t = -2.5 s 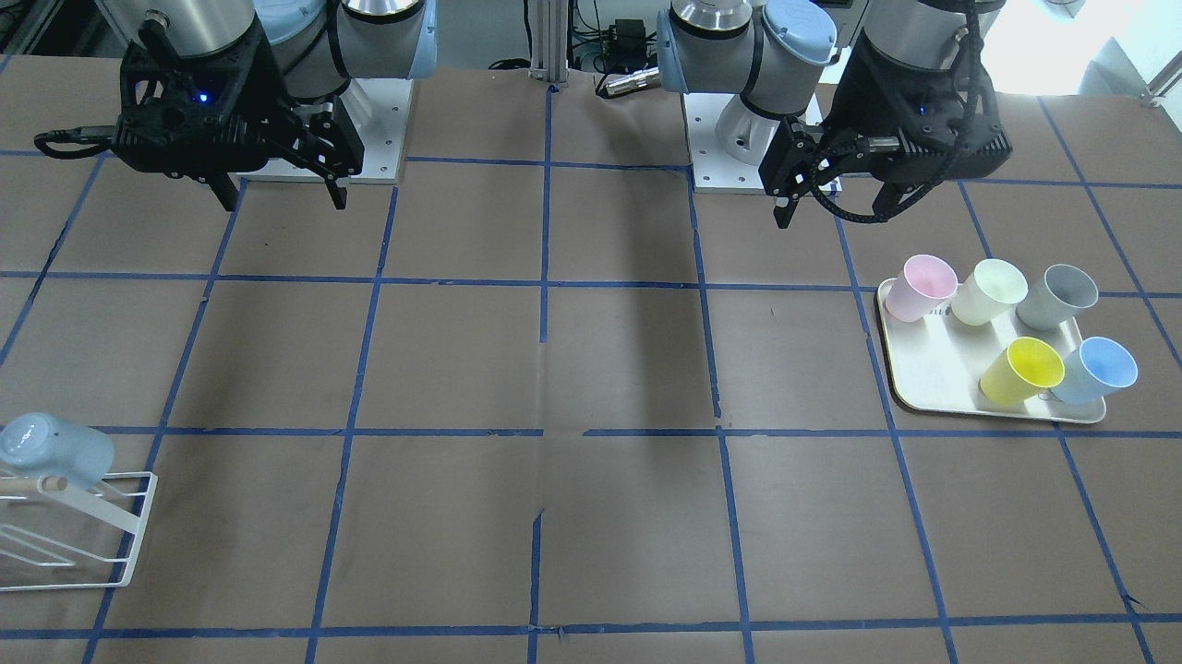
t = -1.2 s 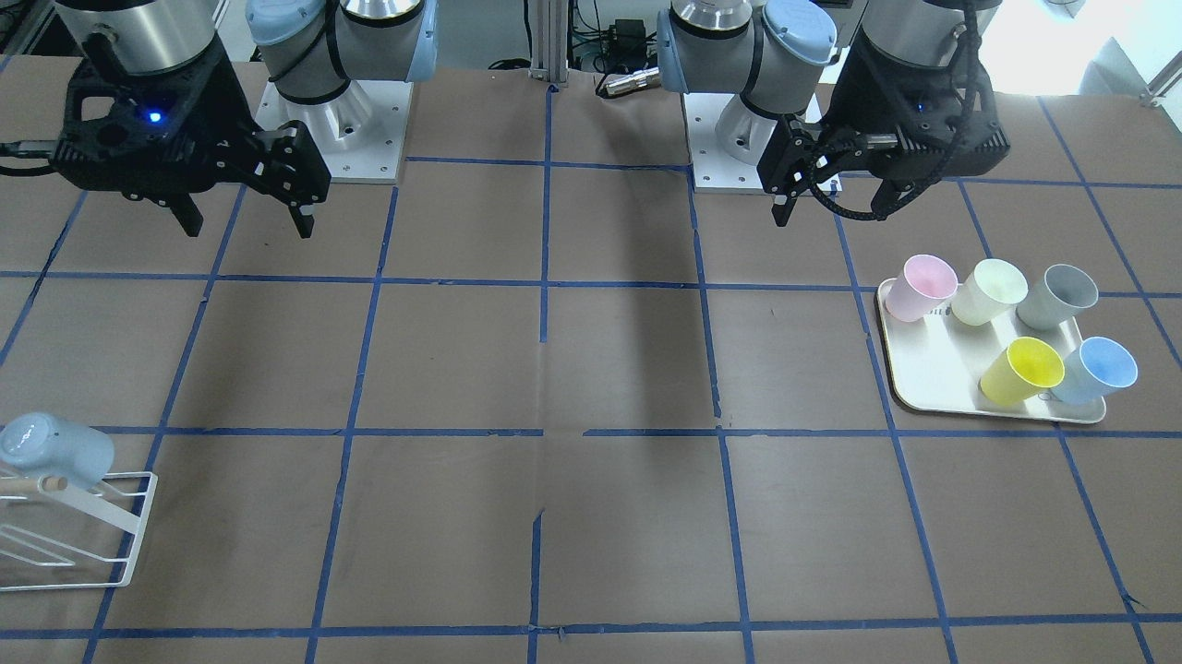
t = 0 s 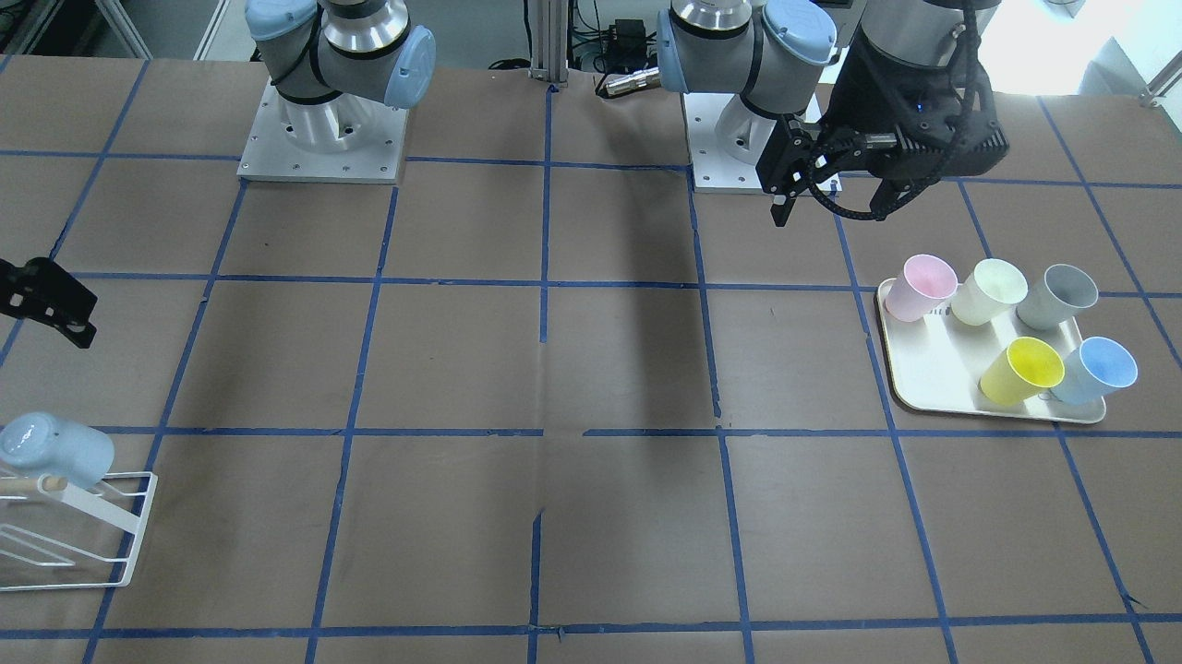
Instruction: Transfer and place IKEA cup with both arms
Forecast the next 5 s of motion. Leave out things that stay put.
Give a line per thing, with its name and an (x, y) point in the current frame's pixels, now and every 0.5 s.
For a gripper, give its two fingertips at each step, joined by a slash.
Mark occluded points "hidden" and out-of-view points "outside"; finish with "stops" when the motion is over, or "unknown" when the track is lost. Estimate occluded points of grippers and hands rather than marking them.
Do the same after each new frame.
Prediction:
light blue cup: (55, 448) (55, 448) (55, 448) (55, 448) (55, 448) (59, 449) (59, 449) (69, 421) (114, 351) (159, 281) (244, 248)
robot's left gripper: (866, 216)/(777, 221) (866, 216)/(777, 221) (866, 217)/(776, 222) (866, 217)/(777, 222) (866, 217)/(776, 222) (858, 218)/(769, 222) (852, 219)/(764, 221) (849, 217)/(762, 219) (837, 217)/(751, 215) (817, 217)/(737, 201) (783, 250)/(732, 217)
robot's right gripper: (84, 335)/outside (87, 417)/outside (73, 434)/outside (82, 435)/outside (89, 441)/(5, 444) (90, 442)/(8, 446) (82, 444)/(23, 447) (58, 432)/outside (39, 341)/outside (156, 263)/(105, 275) (261, 221)/(238, 238)

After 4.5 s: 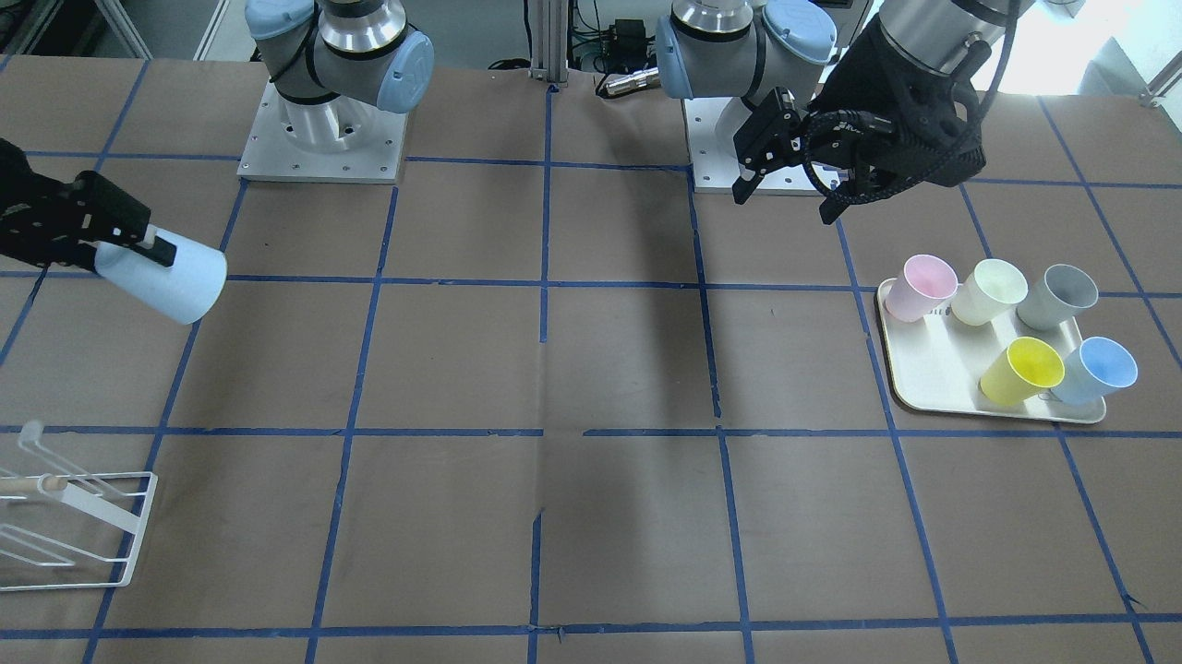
light blue cup: (163, 275) (252, 245) (338, 215) (385, 171) (404, 139) (420, 121) (440, 116) (458, 111) (458, 111) (460, 99) (462, 92)
robot's left gripper: (816, 218)/(737, 201) (774, 254)/(727, 218) (657, 245)/(636, 193) (561, 212)/(557, 150) (522, 202)/(531, 138) (491, 188)/(503, 120) (475, 184)/(488, 118) (462, 164)/(477, 98) (454, 135)/(459, 104) (456, 122)/(457, 115) (457, 118)/(457, 113)
robot's right gripper: (168, 258)/(120, 270) (267, 220)/(246, 237) (328, 199)/(319, 226) (372, 145)/(364, 190) (390, 101)/(383, 154) (407, 91)/(398, 146) (437, 82)/(428, 139) (445, 79)/(436, 136) (445, 80)/(436, 137) (444, 79)/(435, 139) (435, 71)/(424, 149)

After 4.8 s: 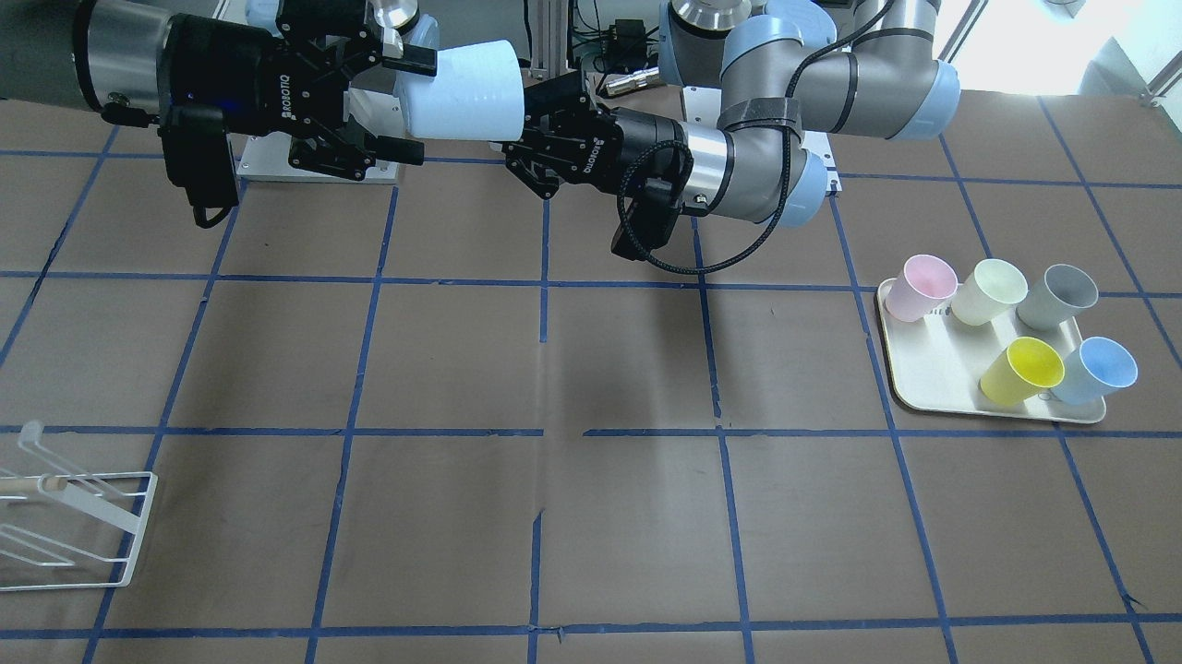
light blue cup: (462, 92) (462, 92) (519, 150) (611, 243) (708, 324) (843, 334) (947, 344) (947, 356) (941, 358) stops
robot's left gripper: (456, 119)/(457, 114) (457, 119)/(457, 115) (478, 150)/(479, 146) (573, 252)/(572, 250) (724, 331)/(722, 330) (899, 333)/(896, 332) (975, 350)/(973, 349) (970, 363)/(967, 362) (965, 366)/(962, 364) (957, 368)/(955, 366) (955, 368)/(952, 366)
robot's right gripper: (436, 70)/(424, 150) (426, 70)/(415, 144) (361, 103)/(355, 172) (330, 153)/(298, 198) (313, 183)/(254, 206) (262, 193)/(181, 193) (259, 207)/(170, 191) (317, 223)/(222, 210) (313, 231)/(212, 226) (301, 235)/(202, 228) (293, 237)/(193, 229)

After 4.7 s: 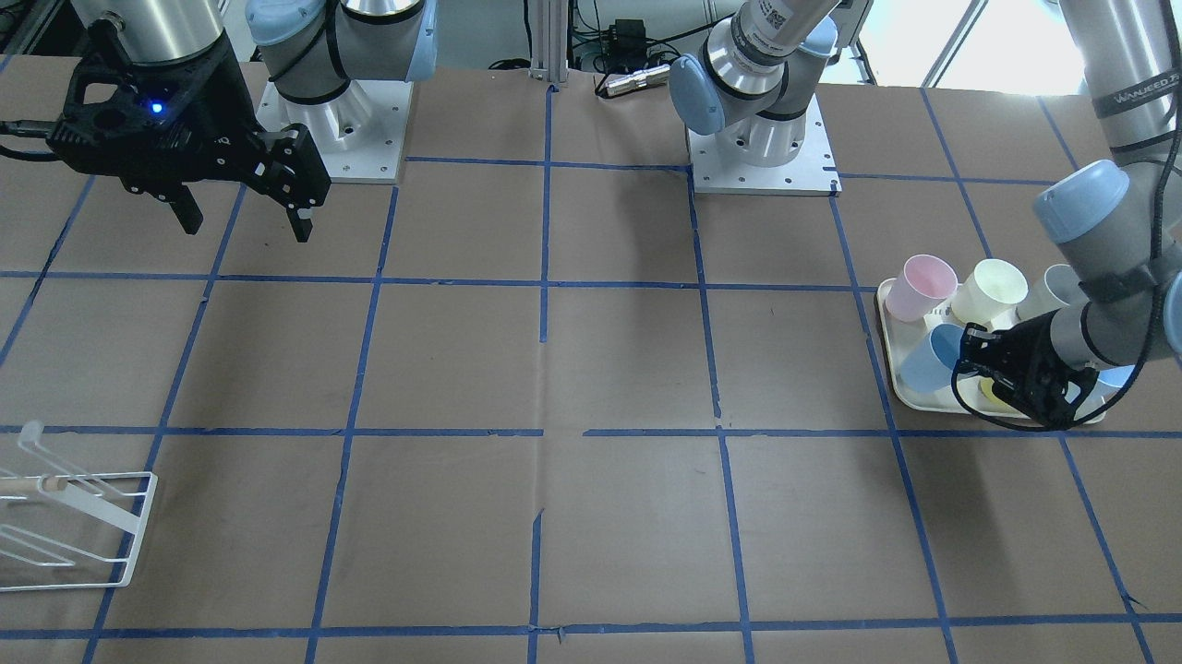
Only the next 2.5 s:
robot's left gripper: (957, 368)/(954, 366) (961, 372)/(945, 363) (983, 379)/(935, 351) (961, 370)/(892, 347) (862, 305)/(777, 298) (859, 218)/(771, 222)

